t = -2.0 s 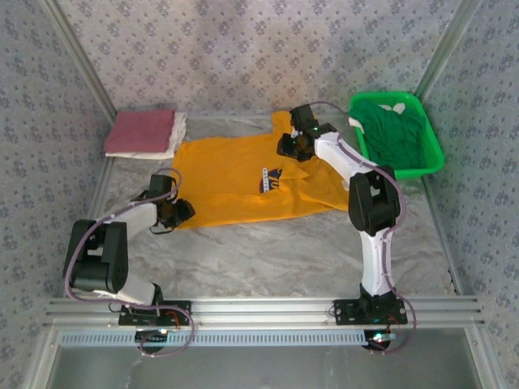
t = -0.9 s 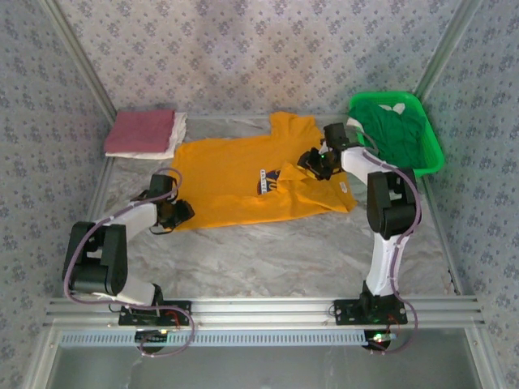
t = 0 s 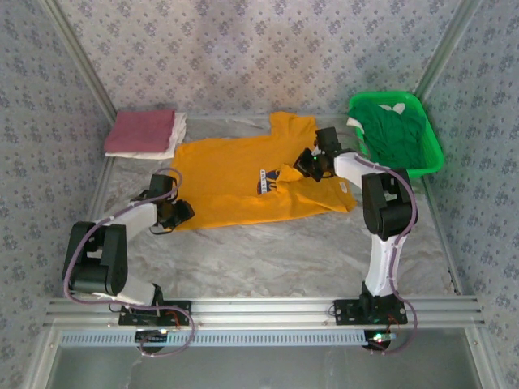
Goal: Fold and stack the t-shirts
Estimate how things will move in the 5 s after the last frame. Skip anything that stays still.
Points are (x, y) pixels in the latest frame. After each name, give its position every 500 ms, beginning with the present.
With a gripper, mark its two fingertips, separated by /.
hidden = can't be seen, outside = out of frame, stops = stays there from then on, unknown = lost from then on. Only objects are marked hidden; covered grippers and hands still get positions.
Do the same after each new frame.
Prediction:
robot's right gripper: (295, 168)/(295, 169) (286, 149)/(289, 152) (291, 149)/(298, 153) (314, 156)/(322, 159) (309, 160)/(316, 162) (313, 161)/(313, 161) (322, 157)/(322, 158) (324, 149)/(328, 150) (328, 173)/(334, 176) (327, 182)/(331, 183) (327, 183)/(328, 183)

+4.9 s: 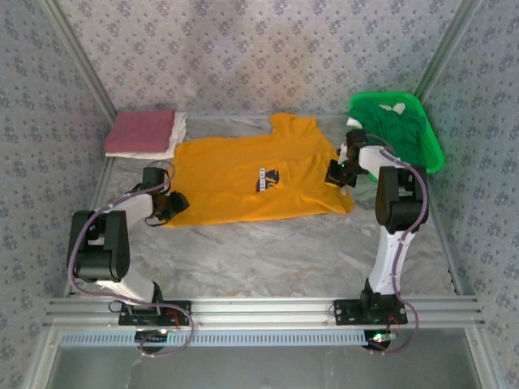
robot's left gripper: (177, 211)/(184, 206) (177, 211)/(184, 206) (177, 211)/(185, 206) (177, 211)/(185, 205) (177, 210)/(185, 205) (178, 210)/(185, 205) (171, 213)/(179, 207) (177, 207)/(186, 201) (174, 207)/(182, 202) (196, 207)/(206, 203) (199, 215)/(208, 211)
robot's right gripper: (327, 183)/(328, 183) (331, 179)/(331, 180) (329, 173)/(334, 175) (325, 190)/(326, 191) (333, 185)/(334, 185) (337, 177)/(342, 179) (328, 168)/(336, 171) (319, 201)/(326, 204) (328, 203)/(336, 208) (328, 200)/(337, 205) (335, 200)/(345, 207)

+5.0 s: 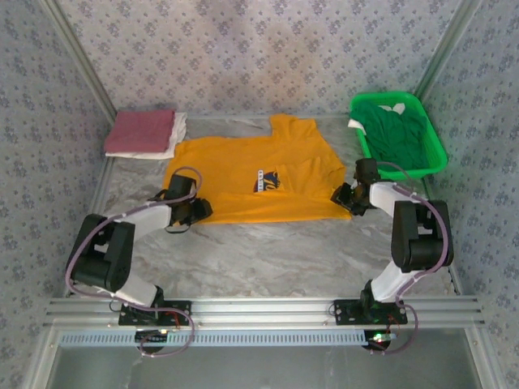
orange t-shirt: (259, 177) (259, 177) (259, 177) (260, 189) (267, 216) stops
robot's left gripper: (200, 215)/(208, 211) (190, 210)/(199, 206) (188, 185)/(196, 181) (189, 200)/(196, 195) (188, 226)/(197, 220) (168, 161)/(180, 155) (176, 171)/(188, 166) (184, 173)/(184, 173) (181, 159)/(181, 159) (178, 176)/(190, 171) (183, 170)/(183, 170)
robot's right gripper: (335, 200)/(345, 207) (330, 185)/(341, 190) (308, 163)/(317, 167) (312, 184)/(320, 188) (319, 202)/(329, 207) (315, 128)/(327, 132) (308, 134)/(319, 138) (305, 138)/(316, 142) (307, 142)/(319, 146) (307, 144)/(308, 145) (307, 132)/(308, 132)

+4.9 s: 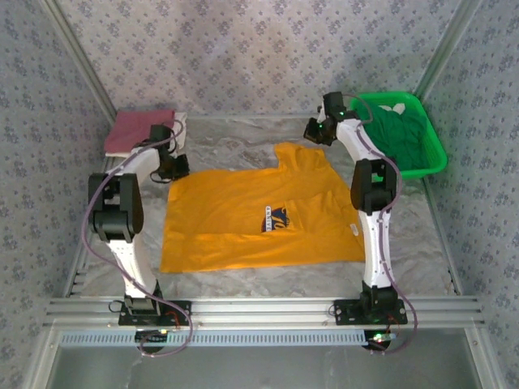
robot's left gripper: (185, 175)/(185, 175) (179, 165)/(179, 165) (180, 169)/(180, 169) (180, 169)/(180, 169) (179, 168)/(179, 168) (177, 169)/(177, 169) (172, 171)/(172, 171) (173, 170)/(173, 170) (168, 184)/(168, 184) (170, 187)/(170, 187) (166, 216)/(173, 213)
robot's right gripper: (306, 137)/(307, 137) (310, 127)/(319, 131) (309, 144)/(321, 150) (304, 143)/(310, 147) (305, 141)/(306, 142) (311, 133)/(312, 133) (322, 133)/(323, 133) (320, 134)/(321, 134) (325, 145)/(325, 145) (328, 149)/(328, 150) (330, 178)/(335, 181)

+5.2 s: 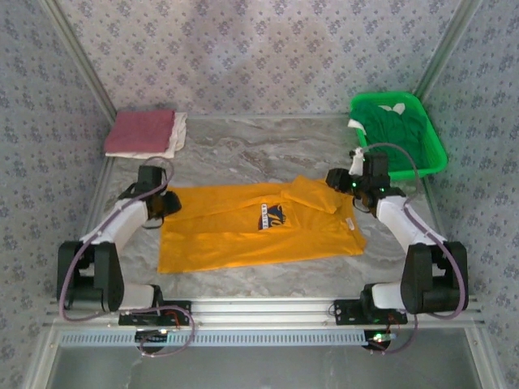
robot's left gripper: (168, 208)/(176, 205) (209, 184)/(217, 183) (215, 197)/(223, 197) (213, 195)/(221, 195) (198, 201)/(207, 200) (186, 208)/(197, 206) (184, 198)/(200, 195) (173, 192)/(186, 188) (172, 186)/(172, 186) (165, 183)/(175, 180) (224, 187)/(235, 188)
robot's right gripper: (327, 176)/(334, 178) (290, 168)/(303, 168) (297, 180)/(301, 180) (298, 173)/(298, 173) (291, 189)/(291, 188) (284, 232)/(292, 228) (320, 191)/(335, 195) (325, 185)/(333, 189) (339, 175)/(339, 175) (339, 164)/(346, 172) (317, 184)/(329, 188)

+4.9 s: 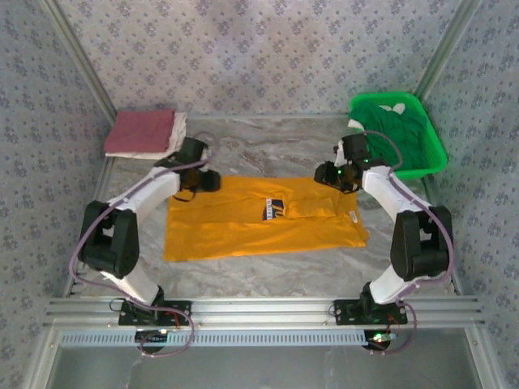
robot's left gripper: (205, 185)/(216, 184) (279, 194)/(289, 198) (289, 205)/(289, 205) (291, 191)/(291, 191) (297, 197)/(297, 197) (292, 209)/(292, 209) (287, 214)/(287, 214) (287, 201)/(287, 201) (287, 200)/(287, 200) (299, 220)/(301, 222) (292, 224)/(297, 229)
robot's right gripper: (318, 178)/(328, 182) (322, 200)/(329, 202) (330, 201)/(330, 201) (327, 191)/(334, 194) (324, 193)/(334, 199) (327, 202)/(333, 206) (330, 203)/(331, 204) (334, 189)/(335, 189) (334, 182)/(334, 183) (340, 201)/(342, 203) (342, 193)/(348, 196)

